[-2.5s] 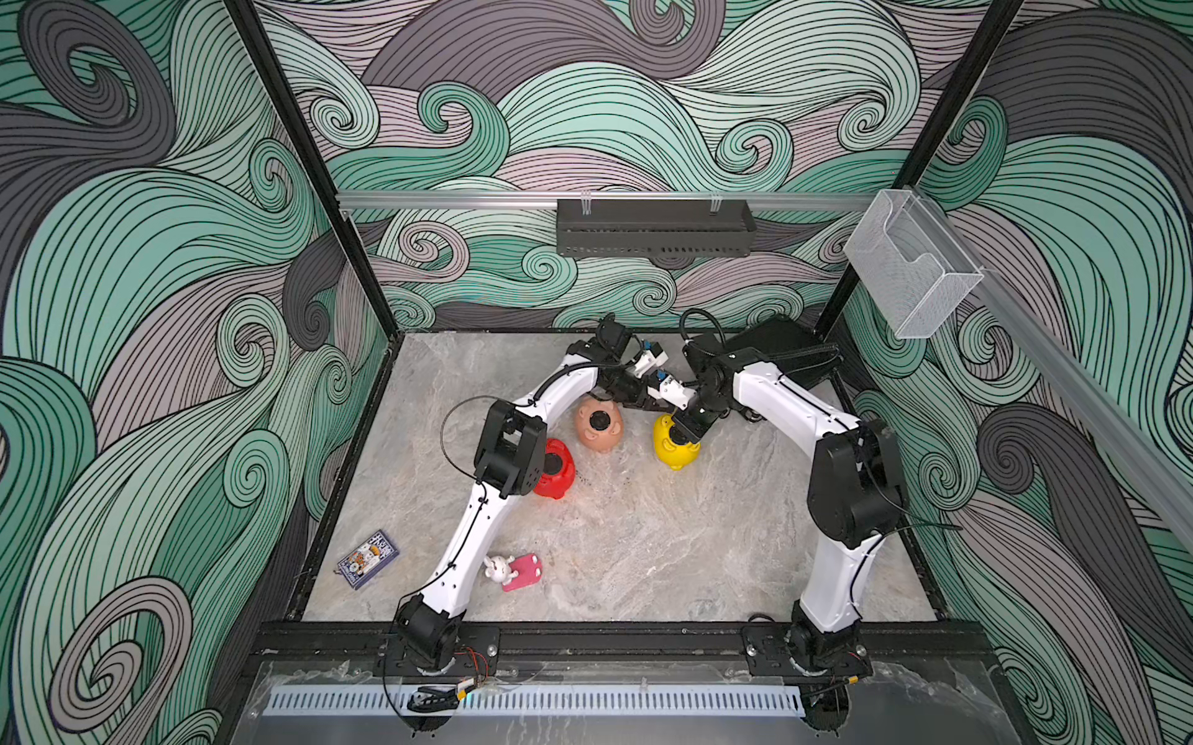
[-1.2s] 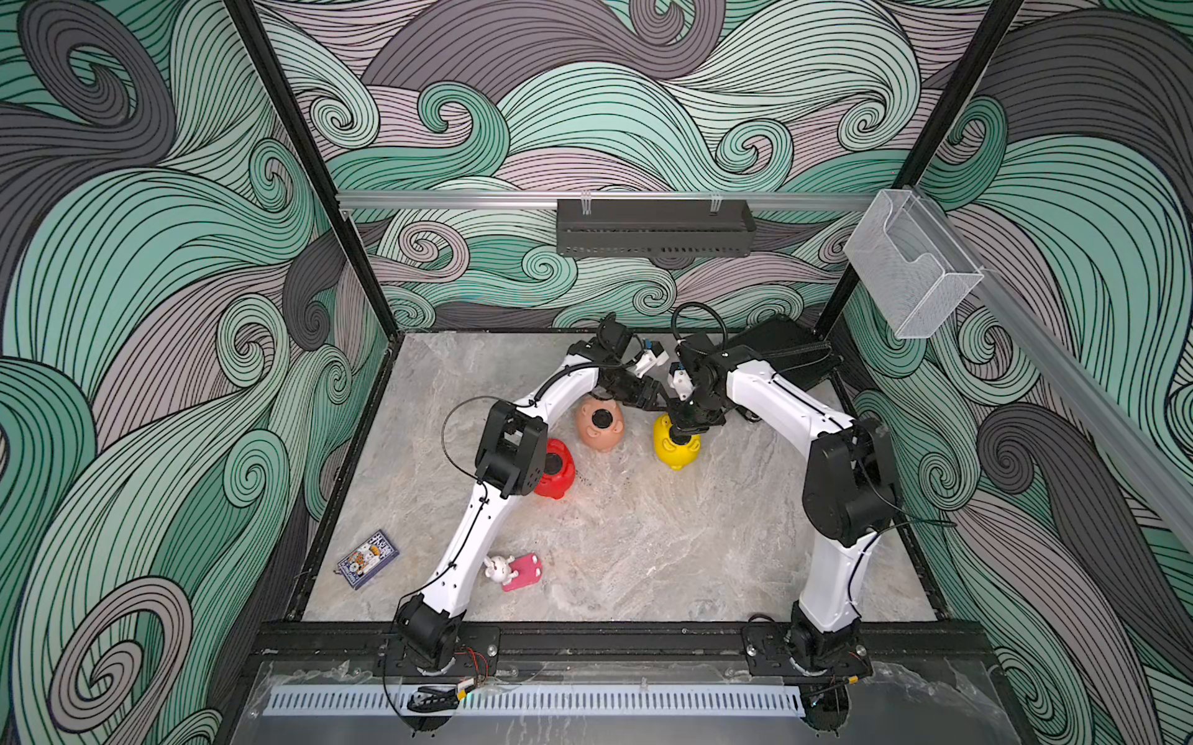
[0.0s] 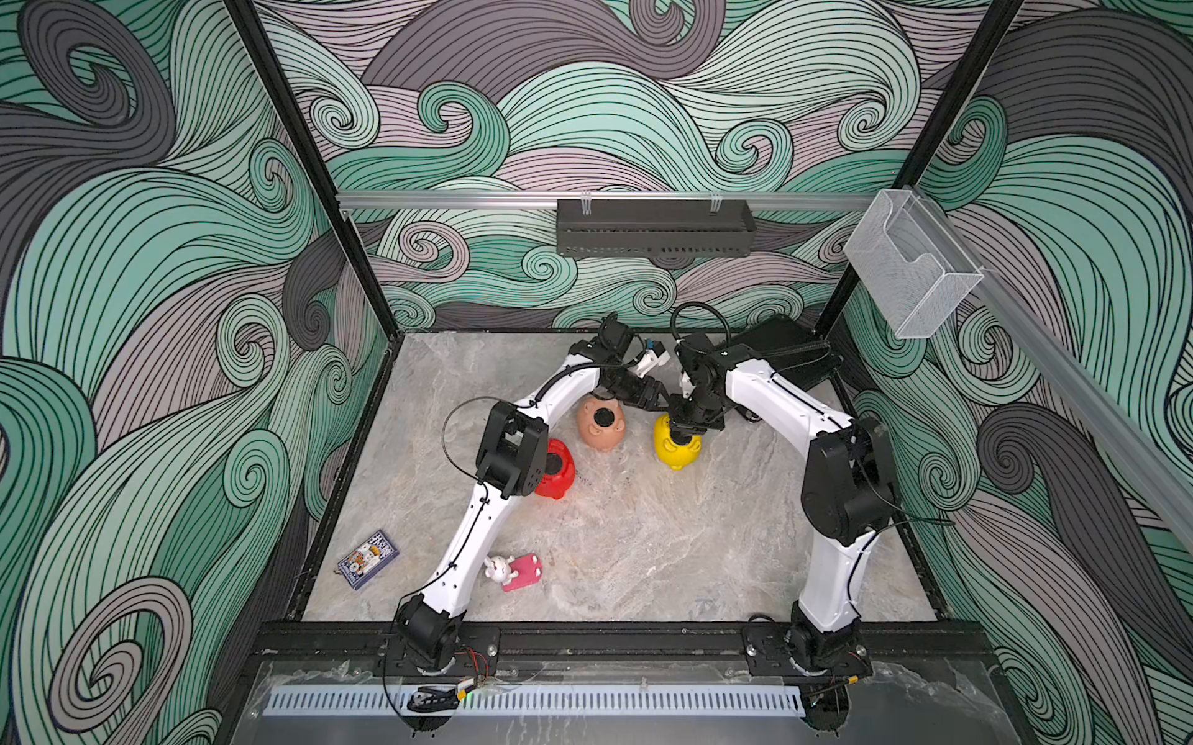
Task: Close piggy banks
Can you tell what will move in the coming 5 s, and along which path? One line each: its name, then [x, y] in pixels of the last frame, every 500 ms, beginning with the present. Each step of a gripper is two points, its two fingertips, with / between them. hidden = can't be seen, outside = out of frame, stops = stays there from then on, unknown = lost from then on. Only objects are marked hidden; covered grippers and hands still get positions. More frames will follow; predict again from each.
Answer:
robot's left gripper: [661, 407]/[675, 411] [661, 407]/[675, 411] [660, 406]/[675, 410] [662, 413]/[676, 417] [662, 413]/[677, 417] [662, 413]/[677, 417] [662, 413]/[677, 417] [662, 413]/[677, 417] [661, 412]/[677, 416] [662, 401]/[681, 406] [661, 368]/[682, 375]
robot's right gripper: [681, 433]/[681, 433] [680, 432]/[681, 432] [680, 432]/[681, 432] [679, 420]/[682, 420] [680, 413]/[689, 413] [682, 422]/[696, 419] [689, 435]/[710, 426] [707, 431]/[731, 424] stops

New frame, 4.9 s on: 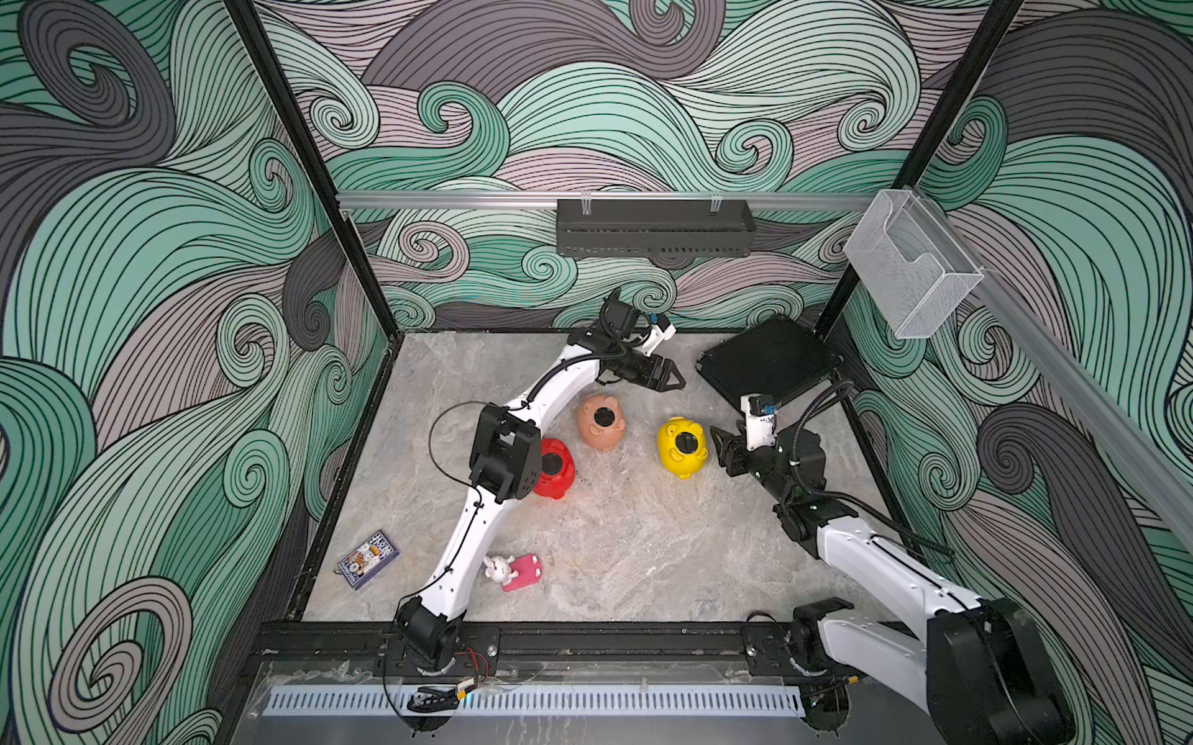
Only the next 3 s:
robot's left gripper: [664, 378]/[684, 384] [621, 326]/[649, 334] [538, 344]/[573, 350] [440, 418]/[488, 421] [412, 439]/[459, 434] [420, 439]/[463, 431] [434, 443]/[475, 437]
robot's right gripper: [711, 428]/[735, 423] [712, 428]/[736, 423] [714, 430]/[738, 426] [726, 428]/[751, 425] [748, 432]/[775, 432] [765, 436]/[792, 439] [757, 428]/[783, 430]

